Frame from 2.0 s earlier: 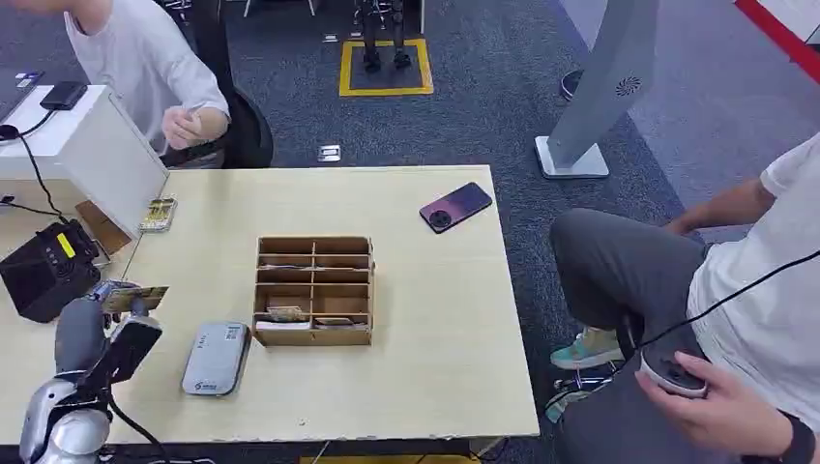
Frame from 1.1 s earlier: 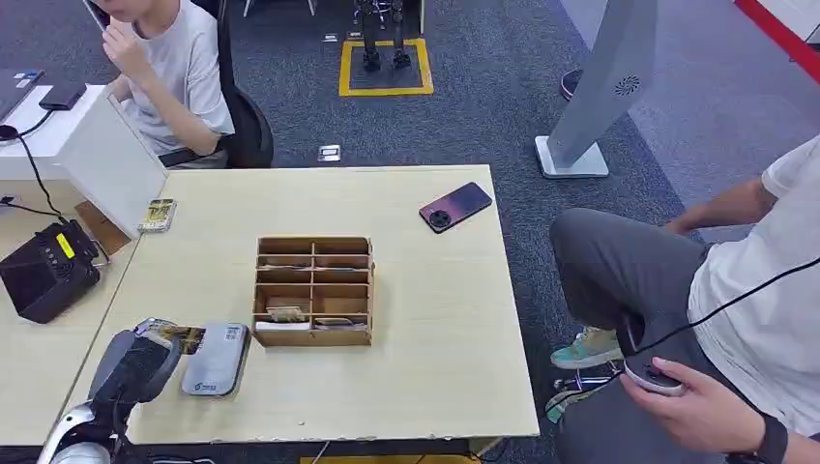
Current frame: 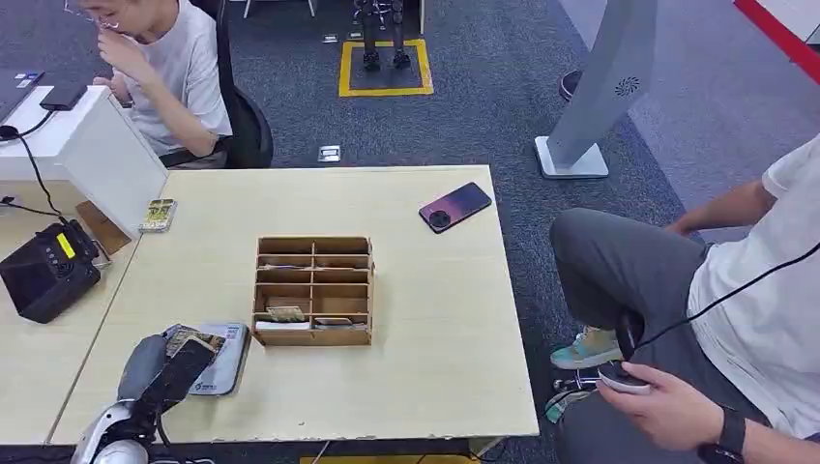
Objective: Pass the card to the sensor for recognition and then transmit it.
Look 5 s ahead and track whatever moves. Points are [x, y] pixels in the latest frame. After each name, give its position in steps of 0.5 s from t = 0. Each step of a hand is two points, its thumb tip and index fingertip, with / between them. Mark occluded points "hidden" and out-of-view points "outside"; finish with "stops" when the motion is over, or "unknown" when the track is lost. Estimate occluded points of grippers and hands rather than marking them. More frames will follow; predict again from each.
yellow printed card: [195, 341] [199, 342] [202, 345] [150, 316] [61, 267] [82, 242] [103, 218] [117, 204] [126, 132] [146, 173] [158, 209]
white handheld controller: [633, 383] [627, 386] [642, 395] [645, 381] [639, 351] [621, 328] [602, 306] [605, 309] [699, 284] [721, 263] [693, 272]
five-fingered robot hand: [188, 346]/[186, 329] [191, 347]/[187, 331] [195, 349]/[190, 333] [148, 320]/[142, 305] [69, 269]/[60, 256] [85, 247]/[79, 234] [102, 225]/[99, 212] [132, 236]/[78, 172] [167, 268]/[120, 194] [230, 317]/[220, 241] [257, 329]/[271, 259]
human hand with wristwatch on the right: [623, 365]/[597, 383] [618, 368]/[593, 387] [639, 379]/[600, 391] [641, 360]/[602, 372] [632, 322]/[602, 337] [621, 302]/[582, 313] [610, 282]/[563, 289] [601, 282]/[562, 297] [709, 269]/[662, 262] [725, 248]/[686, 244] [699, 257]/[658, 255]
human hand on the left: [110, 33]/[100, 32] [106, 36]/[95, 33] [106, 36]/[96, 32] [109, 33]/[98, 29] [113, 29]/[101, 24] [117, 105]/[118, 114] [122, 181]/[135, 204] [154, 194]/[146, 205] [147, 137]/[135, 146] [157, 156]/[156, 169] [153, 153]/[158, 157]
human's other hand on the left: [108, 81]/[95, 79] [104, 79]/[91, 77] outside outside outside outside outside [92, 83]/[77, 82] [89, 81]/[69, 80] [91, 78]/[71, 74] [95, 73]/[75, 66]

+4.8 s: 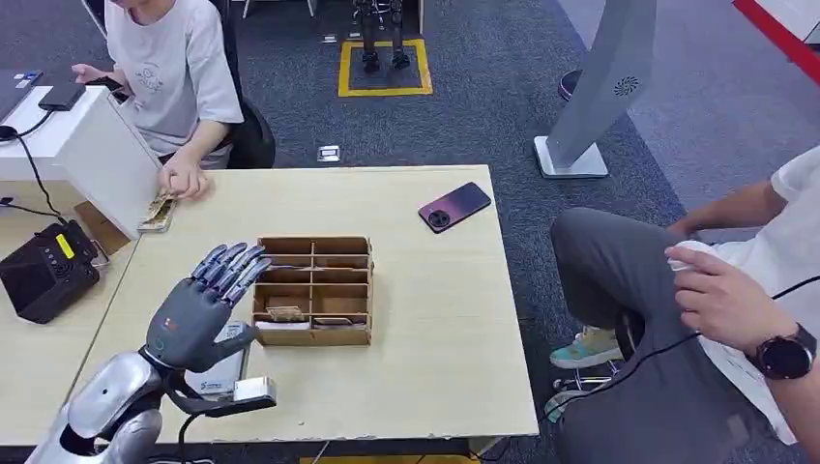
white handheld controller: [700, 269] [684, 276] [667, 278] [670, 269] [678, 252] [684, 237] [682, 236] [676, 228] [664, 223] [644, 230] [637, 235]
black smartphone: [105, 86] [104, 87] [103, 82] [105, 81] [95, 80] [83, 79] [79, 78] [69, 78] stops
five-fingered robot hand: [256, 331]/[270, 261] [258, 326]/[271, 256] [258, 319]/[269, 247] [258, 315]/[262, 242] [262, 315]/[265, 239] [265, 311]/[268, 232] [265, 302]/[268, 222] [271, 310]/[278, 231] [277, 308]/[288, 230] [278, 299]/[291, 222] [275, 297]/[288, 224]
human hand with wristwatch on the right: [705, 254]/[665, 251] [691, 261]/[647, 261] [675, 265]/[630, 265] [679, 257]/[633, 257] [688, 241]/[640, 240] [694, 227]/[645, 225] [691, 225]/[644, 224] [684, 218]/[640, 218] [672, 213]/[629, 214] [653, 220]/[610, 221] [646, 224]/[604, 226]
human hand on the left: [164, 183]/[172, 195] [137, 107]/[138, 100] [106, 82]/[91, 70] [95, 76]/[75, 67] [95, 74]/[74, 67] [97, 71]/[76, 68] [94, 71]/[69, 66] [94, 77]/[69, 72] [94, 80]/[71, 76] stops

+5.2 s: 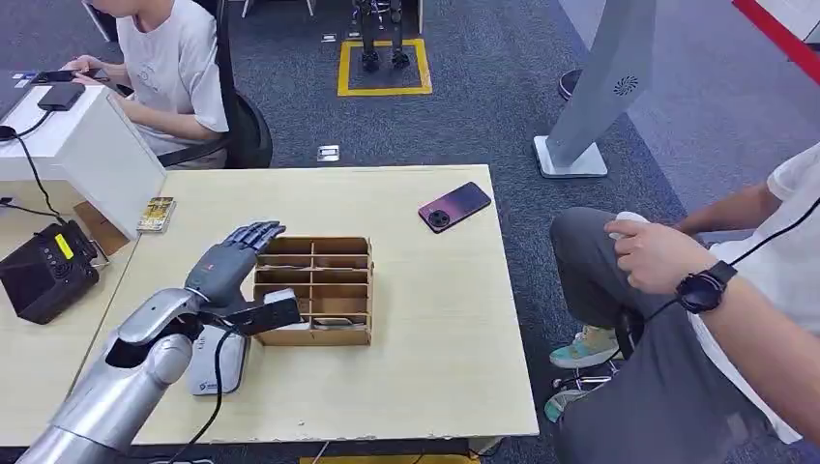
yellow printed card: [283, 269] [283, 269] [283, 269] [283, 269] [283, 269] [282, 269] [275, 270] [211, 164] [129, 13] hidden [143, 101]
white handheld controller: [638, 235] [655, 218] [651, 219] [647, 219] [641, 221] [641, 223] [766, 144] hidden [708, 147] [563, 196] [536, 209]
black smartphone: [63, 77] [65, 76] [60, 77] [55, 78] [45, 82] [55, 81] hidden hidden hidden hidden hidden
five-fingered robot hand: [274, 299]/[286, 228] [273, 299]/[284, 228] [277, 295]/[294, 226] [281, 292]/[304, 223] [280, 291]/[304, 225] [279, 274]/[286, 261] [277, 272]/[285, 259] [213, 167]/[218, 153] [124, 19]/[127, 4] outside [149, 103]/[145, 85]
human hand with wristwatch on the right: [647, 224]/[605, 227] [664, 206]/[620, 208] [660, 208]/[618, 209] [656, 209]/[615, 210] [651, 211]/[614, 214] [651, 213]/[615, 218] [779, 117]/[727, 128] outside [725, 114]/[674, 128] [573, 178]/[528, 189] [546, 191]/[501, 204]
human hand on the left: [99, 83]/[76, 76] [102, 83]/[86, 73] [90, 76]/[68, 72] [77, 68]/[50, 70] [110, 73]/[96, 80] [124, 108]/[126, 121] [123, 113]/[114, 133] [129, 117]/[118, 141] [137, 100]/[129, 129] [141, 83]/[137, 107] [158, 90]/[152, 109]
human's other hand on the left: [85, 67]/[64, 67] [86, 67]/[63, 65] [75, 70]/[55, 68] [64, 74]/[47, 70] [49, 75]/[34, 70] [41, 59]/[36, 69] outside outside outside outside outside

